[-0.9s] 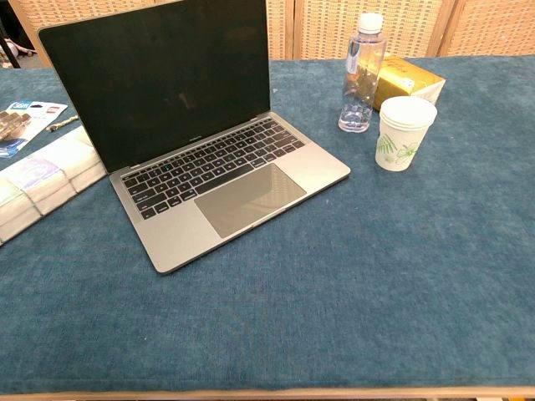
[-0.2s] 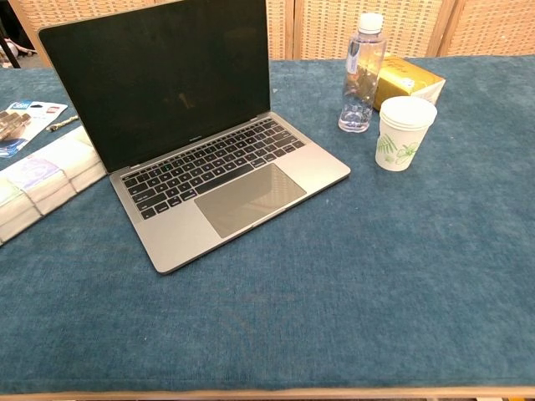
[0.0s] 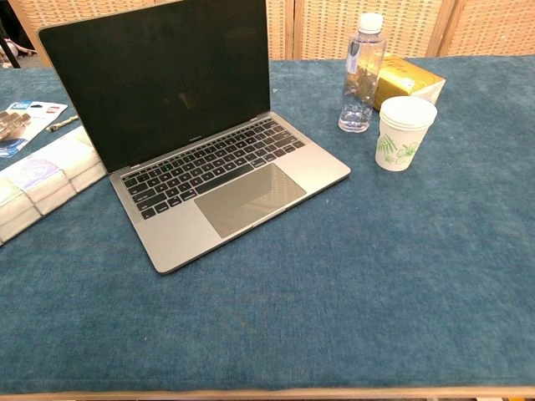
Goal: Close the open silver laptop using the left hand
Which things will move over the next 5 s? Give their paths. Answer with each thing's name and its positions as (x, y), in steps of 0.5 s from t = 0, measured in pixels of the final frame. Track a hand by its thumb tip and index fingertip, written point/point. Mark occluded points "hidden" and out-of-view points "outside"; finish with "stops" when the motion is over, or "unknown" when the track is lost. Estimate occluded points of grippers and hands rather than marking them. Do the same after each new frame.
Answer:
silver laptop: (194, 132) (194, 132) (195, 134) (197, 137) (207, 149) (216, 163) (226, 181) (228, 188) stops
left robot hand: outside (17, 0)/(46, 8) (109, 0)/(135, 11) (129, 0)/(156, 24) (159, 8)/(187, 56) (185, 35)/(212, 90) (212, 82)/(229, 127) (228, 109)/(239, 148) (210, 76)/(226, 114) (159, 22)/(181, 45) outside

